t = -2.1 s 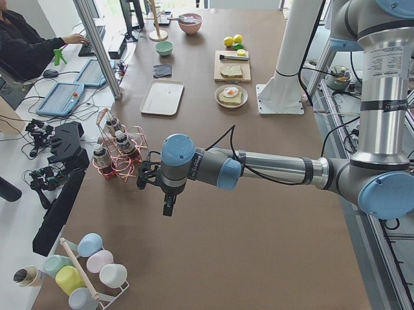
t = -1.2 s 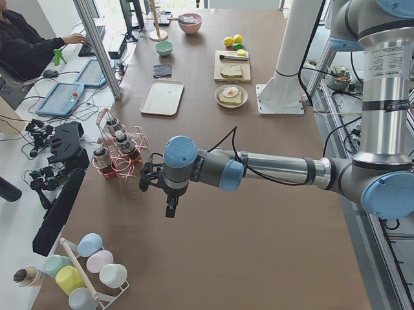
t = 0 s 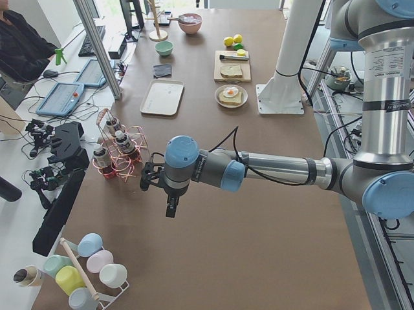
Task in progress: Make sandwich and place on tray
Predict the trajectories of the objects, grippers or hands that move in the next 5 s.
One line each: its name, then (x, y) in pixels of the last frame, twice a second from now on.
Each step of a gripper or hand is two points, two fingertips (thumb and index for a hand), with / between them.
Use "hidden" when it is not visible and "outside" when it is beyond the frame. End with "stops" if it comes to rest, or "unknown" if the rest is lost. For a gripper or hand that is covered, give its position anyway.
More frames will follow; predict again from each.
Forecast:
robot's left gripper: (171, 213)/(176, 190) (171, 214)/(176, 191) (171, 214)/(176, 191) (173, 214)/(177, 191) (176, 215)/(180, 192) (178, 217)/(182, 194) (179, 218)/(183, 195) (179, 218)/(183, 195) (177, 206)/(181, 184) (181, 183)/(183, 163) (187, 168)/(188, 149)
robot's right gripper: (197, 8)/(197, 3) (198, 8)/(197, 3) (199, 7)/(199, 3) (200, 8)/(199, 3) (200, 8)/(199, 3) (200, 8)/(200, 3) (200, 8)/(200, 3) (200, 8)/(199, 3) (199, 8)/(197, 4) (196, 16)/(195, 12) (197, 26)/(197, 23)

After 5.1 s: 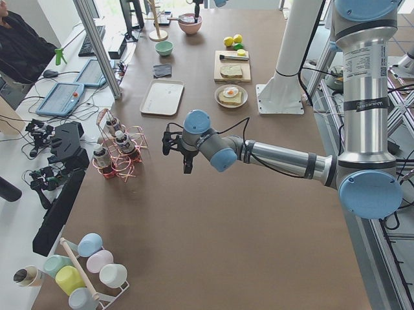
plain bread slice: (231, 71) (231, 71) (231, 71) (231, 71) (231, 71) (231, 71) (231, 71) (231, 72) (230, 75) (228, 78) (228, 83)
robot's right gripper: (199, 28)/(198, 25) (208, 40)/(208, 37) (217, 51)/(216, 47) (223, 60)/(222, 55) (229, 66)/(227, 60) (230, 68)/(229, 64) (230, 69)/(229, 66) (228, 67)/(228, 67) (223, 60)/(223, 60) (221, 64)/(221, 64) (229, 79)/(229, 79)

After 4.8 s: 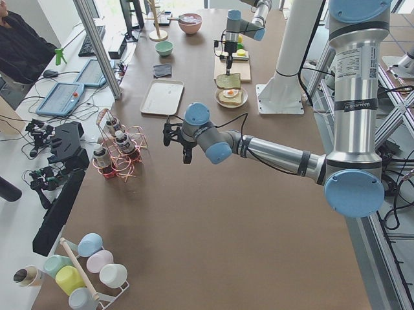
plain bread slice: (228, 81) (230, 87) (232, 92) (232, 92) (232, 92) (232, 92) hidden hidden (232, 92) stops
robot's left gripper: (185, 161)/(185, 143) (185, 162)/(186, 144) (185, 163)/(185, 145) (182, 159)/(183, 141) (185, 140)/(186, 123) (196, 123)/(195, 108) (211, 112)/(210, 98) (225, 109)/(223, 96) (230, 109)/(229, 102) (231, 110)/(230, 104) (230, 107)/(230, 107)
robot's right gripper: (227, 76)/(227, 76) (231, 85)/(231, 85) (232, 88)/(232, 88) (227, 82)/(226, 80) (215, 70)/(215, 67) (207, 62)/(208, 59) (206, 59)/(207, 55) stops

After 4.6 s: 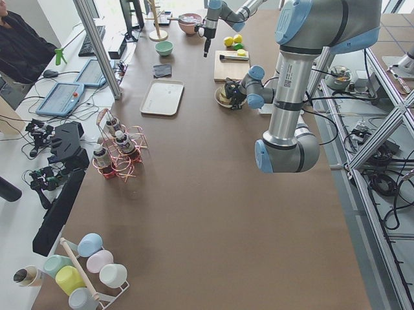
plain bread slice: (232, 92) (230, 91) (226, 88) (210, 82) (184, 83) (159, 84) (159, 87) (160, 90) stops
round white plate: (231, 96) (229, 95) (226, 92) (210, 87) (185, 88) (160, 89) (160, 92) (160, 95) stops
bread slice with fried egg: (230, 96) (229, 95) (225, 92) (210, 87) (184, 88) (159, 89) (159, 92) (160, 95) stops
robot's left gripper: (231, 110)/(230, 104) (230, 107)/(230, 107) (226, 100)/(226, 99) (209, 96)/(209, 96) (184, 96)/(183, 95) (168, 101)/(168, 101) (168, 103)/(167, 103) (168, 105)/(168, 105) (169, 108)/(166, 104) (170, 108)/(165, 98) (177, 115)/(172, 101)
robot's right gripper: (205, 58)/(206, 54) (205, 58)/(206, 54) (205, 58)/(206, 54) (204, 57)/(206, 53) (204, 57)/(205, 53) (203, 57)/(205, 53) (202, 57)/(204, 53) (201, 56)/(203, 52) (200, 56)/(202, 52) (199, 55)/(201, 51) (195, 47)/(197, 43)

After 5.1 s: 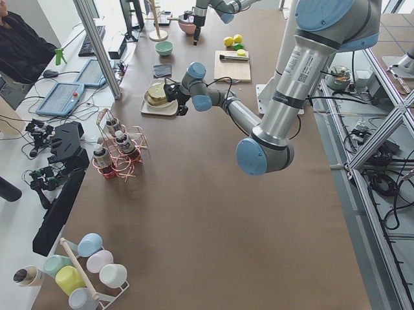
person's hand: outside outside outside outside outside outside (57, 39)/(60, 42) (63, 39)/(67, 41) (75, 40)/(79, 38) (82, 40)/(86, 37) (82, 40)/(86, 37)
robot's left gripper: (178, 117)/(174, 103) (167, 134)/(169, 119) (152, 172)/(160, 153) (166, 205)/(173, 183) (183, 220)/(188, 197) (191, 229)/(195, 205) (191, 228)/(195, 204) (188, 225)/(192, 201) (186, 224)/(190, 200) stops
robot's right gripper: (194, 44)/(195, 39) (192, 28)/(191, 21) (193, 15)/(191, 9) (196, 7)/(194, 3) (201, 6)/(199, 2) stops

